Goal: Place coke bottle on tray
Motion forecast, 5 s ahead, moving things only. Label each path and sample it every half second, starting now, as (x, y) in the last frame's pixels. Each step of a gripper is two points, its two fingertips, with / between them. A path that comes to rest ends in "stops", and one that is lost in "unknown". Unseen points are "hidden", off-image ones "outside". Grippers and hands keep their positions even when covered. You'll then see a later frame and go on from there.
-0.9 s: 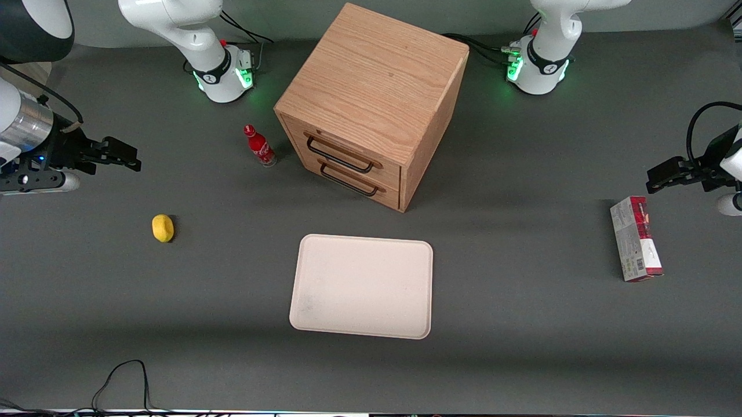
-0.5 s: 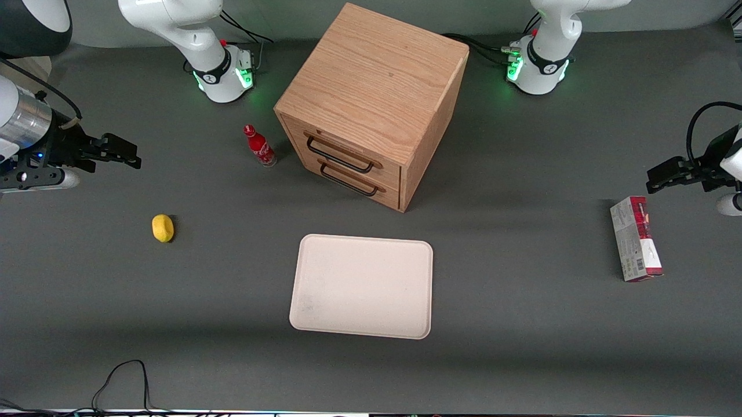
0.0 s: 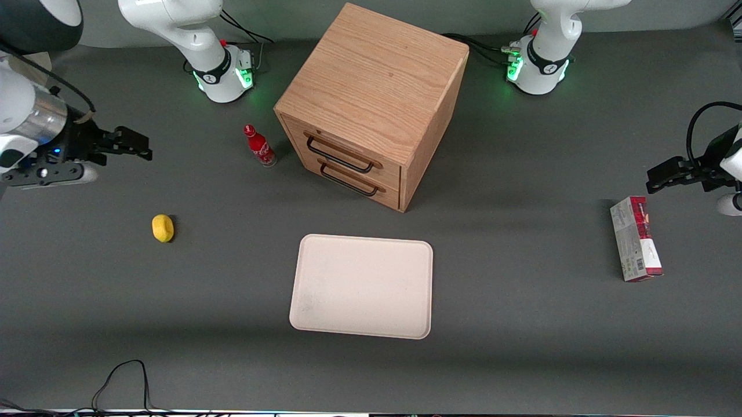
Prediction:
red coke bottle: (260, 146) (260, 146) (260, 146) (260, 146) (260, 146) (260, 146) (260, 146) (260, 146) (260, 146) (260, 146) (231, 147)
gripper: (107, 162)/(149, 157) (166, 110)/(210, 107) (181, 89)/(224, 86) (200, 110)/(237, 109) (218, 125)/(251, 124) (227, 136)/(258, 134) (234, 136)/(265, 134) (239, 137)/(262, 136) (246, 138)/(256, 137) (247, 136)/(256, 135) (213, 137)/(225, 138)

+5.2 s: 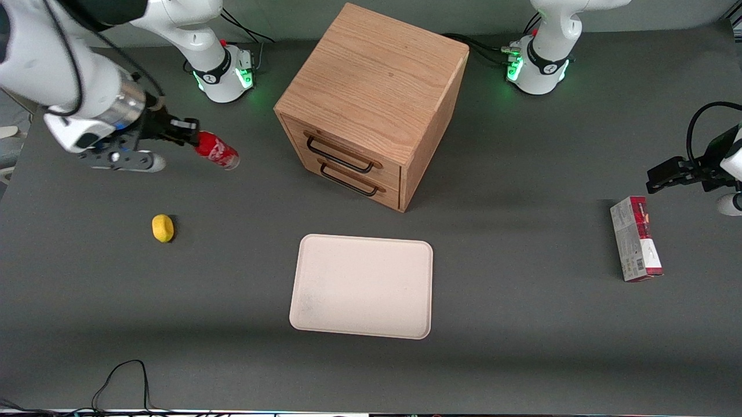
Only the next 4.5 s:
red coke bottle: (213, 148) (202, 166) (225, 218) (277, 267) (299, 287) (302, 292) stops
gripper: (186, 141)/(199, 142) (170, 163)/(183, 164) (191, 211)/(203, 215) (265, 271)/(274, 277) (281, 284)/(290, 290) (285, 289)/(294, 294) (281, 288)/(296, 298) (272, 283)/(302, 302) (259, 277)/(290, 296) (181, 216)/(220, 221)

